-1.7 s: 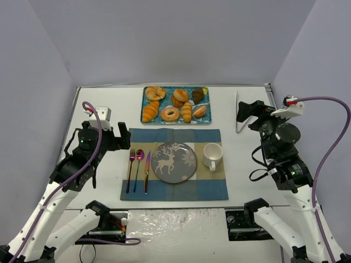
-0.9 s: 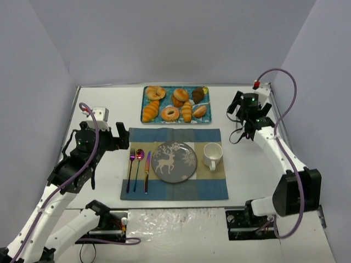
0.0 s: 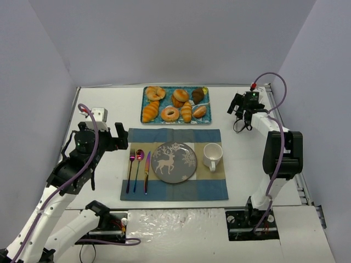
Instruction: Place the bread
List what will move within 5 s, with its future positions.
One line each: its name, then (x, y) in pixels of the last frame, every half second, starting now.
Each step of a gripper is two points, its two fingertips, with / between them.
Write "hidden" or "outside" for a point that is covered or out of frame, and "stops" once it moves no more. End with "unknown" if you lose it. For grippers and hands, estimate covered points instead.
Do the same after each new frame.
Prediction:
metal tongs: (244, 112) (244, 112) (244, 112) (244, 112) (244, 112) (244, 112) (243, 111) (243, 111) (241, 108) (238, 106) (225, 106)
right gripper: (229, 112)/(257, 117) (229, 115)/(255, 119) (229, 116)/(254, 121) (230, 116)/(254, 120) (232, 115)/(254, 119) (232, 114)/(252, 118) (233, 114)/(249, 117) (235, 114)/(247, 117) (234, 113)/(246, 116) (231, 112)/(244, 114) (219, 113)/(233, 111)

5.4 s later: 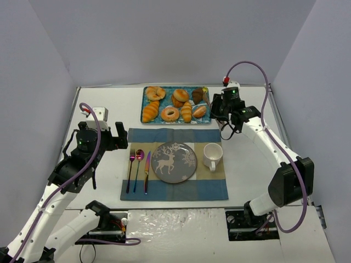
metal tongs: (215, 109) (206, 115) (205, 118) (206, 121) (206, 119) (200, 121) (189, 136) (185, 156) (183, 161) (182, 163) (183, 159)
oval bread roll: (200, 112) (200, 112) (200, 112) (202, 112) (200, 110) (189, 111) (171, 126) (166, 148) (167, 154) (168, 157) (168, 157)
right gripper: (212, 116)/(225, 111) (203, 121)/(216, 116) (202, 124)/(213, 120) (202, 125)/(212, 123) (203, 124)/(213, 120) (199, 127)/(208, 121) (188, 142)/(196, 134) (183, 161)/(189, 152) (181, 166)/(188, 158) (179, 167)/(187, 158) (179, 165)/(189, 155)

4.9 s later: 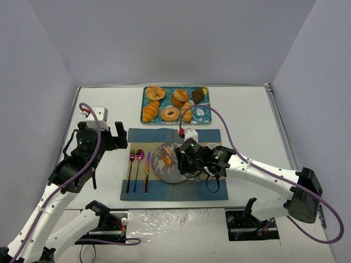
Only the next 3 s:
metal tongs: (182, 162) (185, 151) (218, 118) (239, 113) (240, 118) stops
right gripper: (179, 168)/(188, 157) (180, 159)/(192, 147) (208, 127)/(228, 123) (230, 115)/(248, 118) (230, 120)/(247, 123) (229, 121)/(249, 125) (226, 112)/(254, 117)

